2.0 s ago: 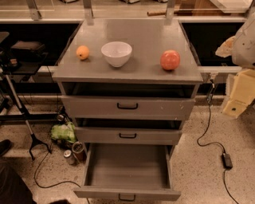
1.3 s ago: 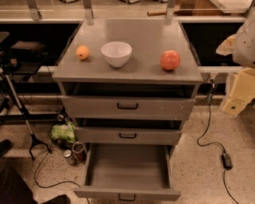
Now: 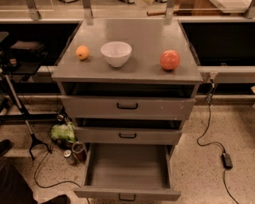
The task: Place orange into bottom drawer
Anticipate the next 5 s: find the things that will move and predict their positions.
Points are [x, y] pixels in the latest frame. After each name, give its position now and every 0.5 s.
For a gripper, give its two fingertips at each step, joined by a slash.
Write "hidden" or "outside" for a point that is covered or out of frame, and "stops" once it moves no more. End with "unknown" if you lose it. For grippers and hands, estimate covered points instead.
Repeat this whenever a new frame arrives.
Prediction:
robot gripper: [141, 4]/[144, 1] [136, 5]/[140, 1] [111, 15]/[126, 1] [76, 28]/[107, 0] [43, 41]/[90, 0] [44, 40]/[91, 0] [47, 42]/[94, 0] [48, 46]/[97, 6] [52, 50]/[99, 14] [54, 54]/[101, 21] [55, 58]/[103, 29]

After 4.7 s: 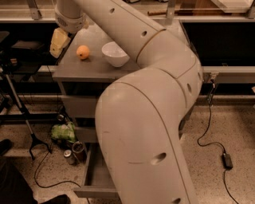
orange fruit: [83, 53] [83, 53] [83, 53] [83, 53] [83, 53] [83, 53] [82, 53] [81, 54] [83, 49] [88, 43] [93, 36]
robot gripper: [54, 55]/[102, 24] [56, 59]/[104, 32] [60, 59]/[105, 38] [63, 58]/[107, 41] [64, 56]/[107, 42] [64, 55]/[106, 43] [68, 55]/[98, 47] [73, 56]/[89, 50] [77, 52]/[90, 46] [81, 45]/[94, 39] [86, 39]/[98, 33]

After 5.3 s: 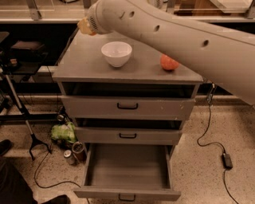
orange fruit: [91, 28] [91, 30] [102, 46] [101, 61] [91, 76] [83, 91] [76, 103] [75, 105] [76, 121] [75, 136] [72, 147]
robot gripper: [81, 30]/[93, 23] [82, 33]/[92, 25] [95, 48]/[101, 41] [93, 66]/[100, 54] [85, 84]/[92, 67] [77, 101]/[82, 82] [70, 112]/[75, 94] [70, 114]/[75, 96] [71, 129]/[76, 114] [70, 143]/[76, 129] [67, 154]/[73, 142]

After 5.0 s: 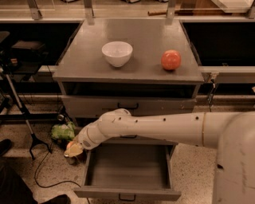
orange fruit: [72, 147] [68, 157] [68, 160] [71, 160] [74, 160] [81, 162] [89, 164] [92, 167] [94, 171] hidden hidden
robot gripper: [67, 154]/[73, 142] [63, 163]/[68, 152] [63, 165]/[69, 155] [65, 164]/[73, 157] [67, 163]/[77, 158] [75, 164]/[85, 160] [83, 166]/[93, 161] [86, 169]/[96, 165] [88, 173]/[98, 169] [89, 174]/[100, 170] [91, 174]/[101, 172]

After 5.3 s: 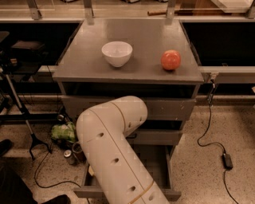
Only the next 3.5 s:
robot gripper: [92, 175]/[102, 173] [90, 178]/[107, 173] [89, 180]/[111, 174] [87, 182]/[114, 173] [84, 181]/[114, 171] [82, 180]/[113, 169] [81, 180]/[113, 168] [79, 178]/[113, 166]

